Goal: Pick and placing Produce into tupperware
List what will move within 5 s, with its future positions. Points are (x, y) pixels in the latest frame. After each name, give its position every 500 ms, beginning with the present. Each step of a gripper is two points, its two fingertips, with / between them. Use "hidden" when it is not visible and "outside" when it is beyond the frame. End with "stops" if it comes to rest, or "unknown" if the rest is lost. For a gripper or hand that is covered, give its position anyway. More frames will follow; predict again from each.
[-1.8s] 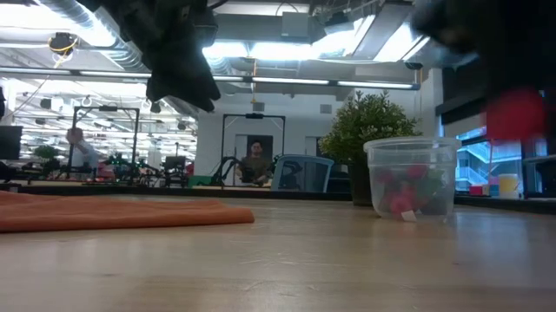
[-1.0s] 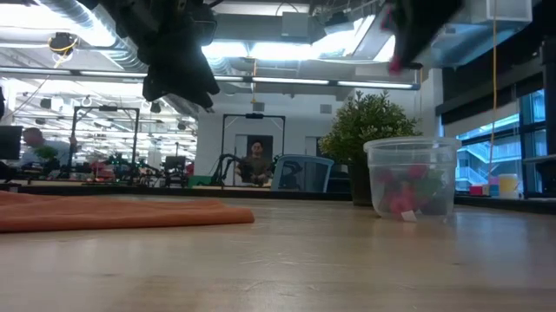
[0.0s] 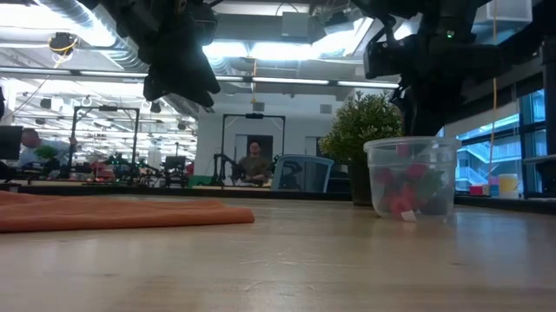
red radish: (407, 146) (398, 141) (395, 151) (389, 190) stops
robot's left gripper: (212, 106)/(217, 95) (212, 106)/(217, 95) (213, 106)/(217, 95) (216, 113)/(222, 98) (209, 103)/(214, 88) (157, 22)/outside (34, 107)/(10, 85) outside outside outside outside
robot's right gripper: (413, 154)/(407, 154) (397, 149)/(393, 150) (397, 148)/(391, 150) (384, 117)/(376, 124) (394, 13)/(384, 32) outside/(401, 21) (395, 27)/(390, 45) (381, 45)/(377, 60) (376, 49)/(373, 65) stops

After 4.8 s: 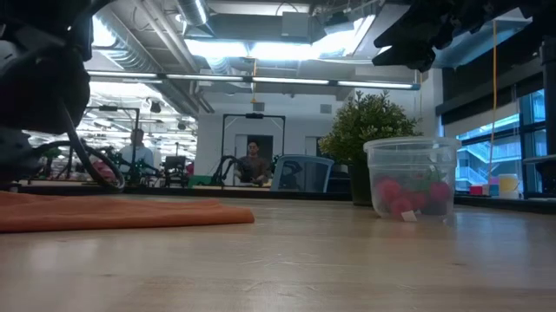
dark green round fruit: hidden hidden hidden hidden hidden (367, 12) (375, 34) (383, 45) (401, 57) (410, 106) (417, 124)
robot's left gripper: outside outside outside outside outside outside (381, 15)/(381, 15) (389, 33)/(389, 33) (409, 45)/(409, 45) (423, 104)/(423, 104) (424, 105)/(424, 105)
robot's right gripper: (375, 46)/(372, 62) (375, 46)/(372, 63) (375, 46)/(372, 63) (372, 40)/(370, 58) (370, 35)/(368, 54) (374, 19)/(368, 43) (373, 15)/(367, 39) (382, 19)/(374, 44) (438, 75)/(425, 96) (441, 72)/(429, 94) (443, 74)/(430, 96)

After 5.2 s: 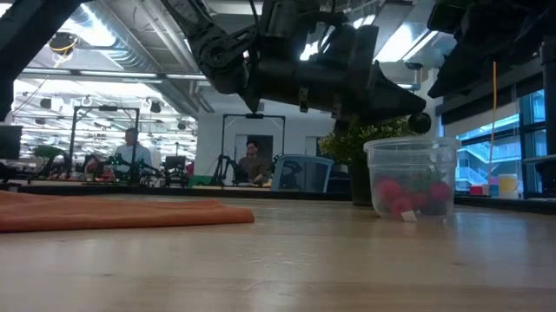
dark green round fruit: (420, 123) (411, 181) stops
robot's left gripper: (424, 105)/(425, 104) (405, 119)/(410, 107) (323, 66)/(321, 39) (265, 83)/(264, 49) (104, 135)/(92, 109) outside outside outside outside outside outside
robot's right gripper: (443, 74)/(430, 96) (443, 74)/(430, 96) (437, 68)/(423, 89) (430, 61)/(416, 82) (422, 66)/(411, 84) (414, 54)/(402, 72) (399, 53)/(391, 72) (380, 56)/(376, 74) (366, 56)/(364, 74) stops

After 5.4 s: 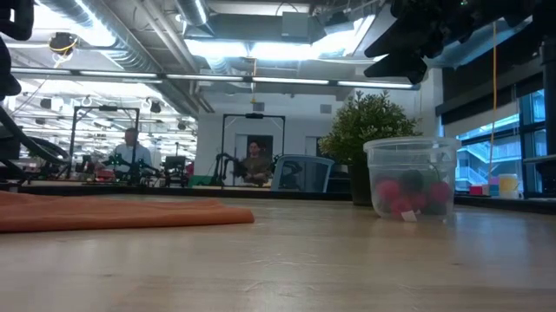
small dark berry: hidden hidden hidden hidden (385, 37) (387, 61) (389, 101) (392, 141) (394, 163) (394, 177) (394, 177)
robot's left gripper: outside outside outside (233, 48)/(233, 44) (352, 29)/(352, 26) (414, 97)/(415, 94) (394, 148)/(396, 146) (394, 147)/(397, 145) (394, 147)/(399, 143) (397, 61)/(405, 44) outside
robot's right gripper: (366, 56)/(364, 74) (366, 56)/(364, 74) (365, 53)/(363, 72) (370, 39)/(367, 60) (408, 19)/(400, 44) (430, 28)/(421, 52) (431, 33)/(422, 56) (431, 33)/(422, 56) (431, 33)/(422, 56) (431, 32)/(421, 54) outside/(428, 11)

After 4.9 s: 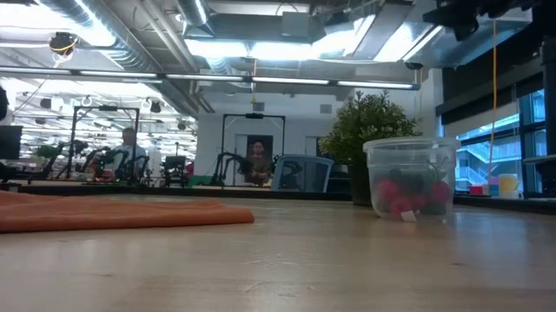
robot's left gripper: outside outside (169, 28)/(164, 14) (152, 53)/(148, 41) (157, 67)/(154, 57) (157, 80)/(156, 73) stops
robot's right gripper: outside/(421, 20) (442, 11)/(435, 28) (451, 24)/(443, 43) (445, 41)/(442, 58) (445, 41)/(442, 58) (432, 53)/(429, 70) (429, 61)/(427, 77) stops

